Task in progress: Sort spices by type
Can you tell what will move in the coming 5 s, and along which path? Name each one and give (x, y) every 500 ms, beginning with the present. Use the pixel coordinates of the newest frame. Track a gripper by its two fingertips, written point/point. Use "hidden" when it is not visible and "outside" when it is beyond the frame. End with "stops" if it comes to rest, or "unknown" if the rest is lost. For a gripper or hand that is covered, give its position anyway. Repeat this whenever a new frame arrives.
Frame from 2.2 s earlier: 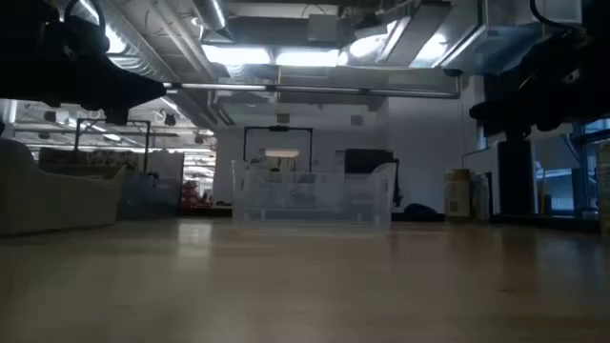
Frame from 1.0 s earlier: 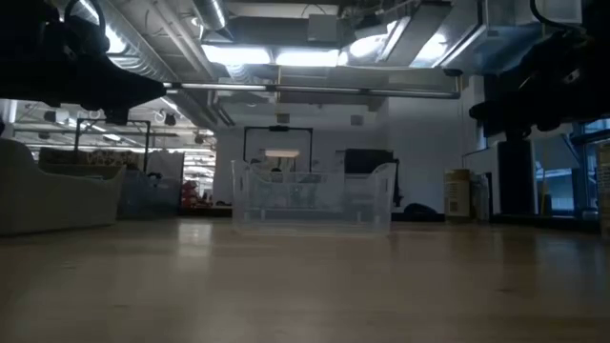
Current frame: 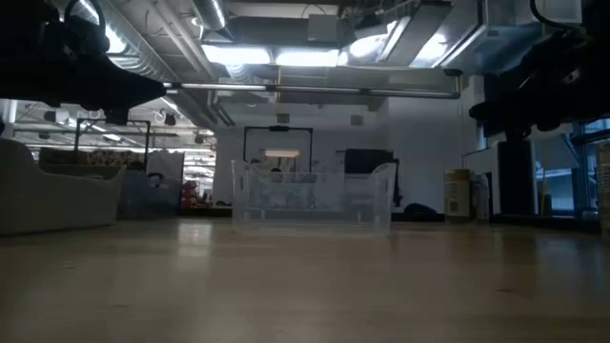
robot's left gripper: (164, 94)/(162, 92) (164, 94)/(162, 92) (165, 75)/(163, 73) (160, 38)/(160, 36) (151, 14)/(151, 13) (149, 10)/(149, 10) (144, 0)/outside stops
robot's right gripper: (475, 121)/(473, 122) (474, 115)/(472, 117) (467, 89)/(467, 91) (463, 73)/(465, 73) (444, 82)/(445, 80) (446, 114)/(447, 113) (454, 140)/(459, 139) (460, 148)/(461, 141) (463, 166)/(456, 159) (466, 178)/(457, 168) (465, 184)/(457, 174)

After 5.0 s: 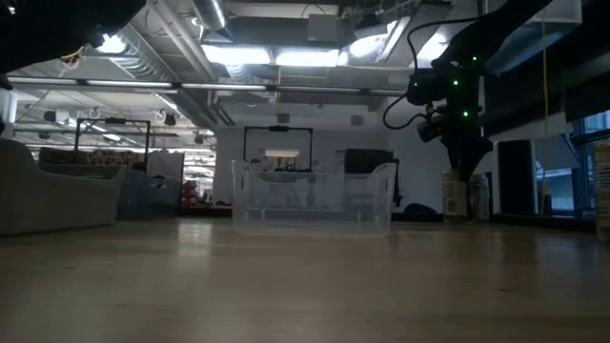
yellow-lidded spice jar: (456, 196) (451, 196) (446, 196) (444, 196) (446, 196) (450, 198) (460, 208) (461, 210) (462, 211) (461, 211) (455, 209)
robot's right gripper: (465, 184)/(457, 174) (457, 179)/(450, 171) (450, 170)/(445, 163) (446, 171)/(447, 166) (443, 175)/(448, 172) (443, 182)/(448, 178) (445, 180)/(451, 177) (453, 197)/(472, 192) (460, 221)/(480, 214) (456, 221)/(476, 215) (455, 221)/(472, 215)

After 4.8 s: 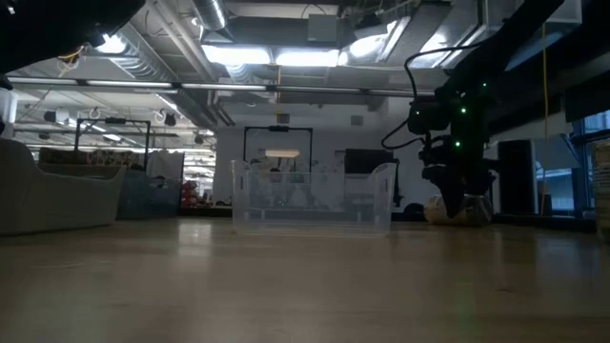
yellow-lidded spice jar: (458, 211) (451, 207) (400, 153) (343, 119) (301, 122) (283, 141) (265, 160) (273, 172) (271, 181) stops
robot's right gripper: (455, 221)/(473, 215) (446, 208)/(462, 206) (385, 147)/(396, 157) (340, 110)/(349, 126) (283, 131)/(293, 144) (269, 163)/(282, 169) (258, 172)/(273, 177) (257, 174)/(274, 178) (255, 173)/(273, 177) (270, 152)/(285, 159) (327, 108)/(336, 115)

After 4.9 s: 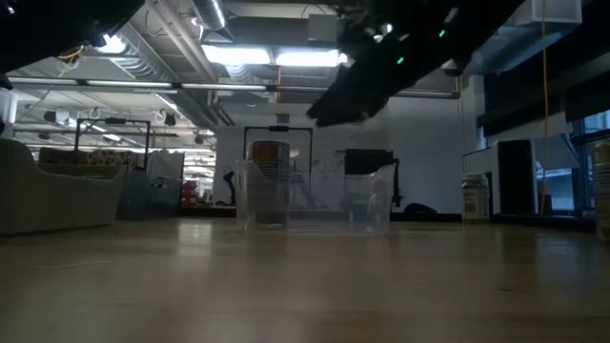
robot's left gripper: outside outside (184, 18)/(183, 16) outside outside outside (57, 14)/outside outside outside outside outside
robot's right gripper: (313, 118)/(321, 125) (377, 77)/(385, 83) (376, 76)/(383, 80) (373, 64)/(372, 67) (369, 37)/(360, 45) (365, 32)/(351, 45) stops

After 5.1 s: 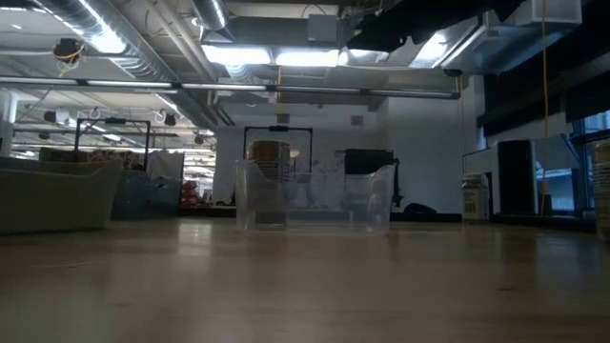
blue-grey spice jar: hidden hidden hidden hidden (21, 65) (36, 105) (49, 146) (47, 159) (40, 165) (34, 168) (27, 173)
robot's left gripper: outside outside outside outside (3, 24)/outside (45, 83)/(57, 81) (56, 123)/(67, 126) (46, 145)/(55, 151) (46, 141)/(56, 144) (42, 141)/(49, 143) (35, 140)/(49, 144)

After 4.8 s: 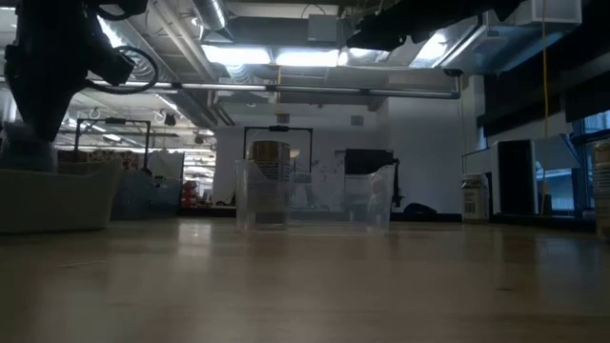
robot's left gripper: (41, 141)/(51, 143) (81, 114)/(95, 111) (209, 47)/(216, 35) (253, 42)/(261, 30) (251, 46)/(261, 32) stops
robot's right gripper: (362, 34)/(349, 47) (362, 34)/(349, 47) (380, 52)/(374, 65) (414, 62)/(423, 63) (440, 103)/(459, 96) (451, 147)/(471, 135) (458, 168)/(477, 156) (457, 170)/(478, 158) (461, 180)/(481, 168) (465, 196)/(484, 184) (470, 202)/(488, 190)

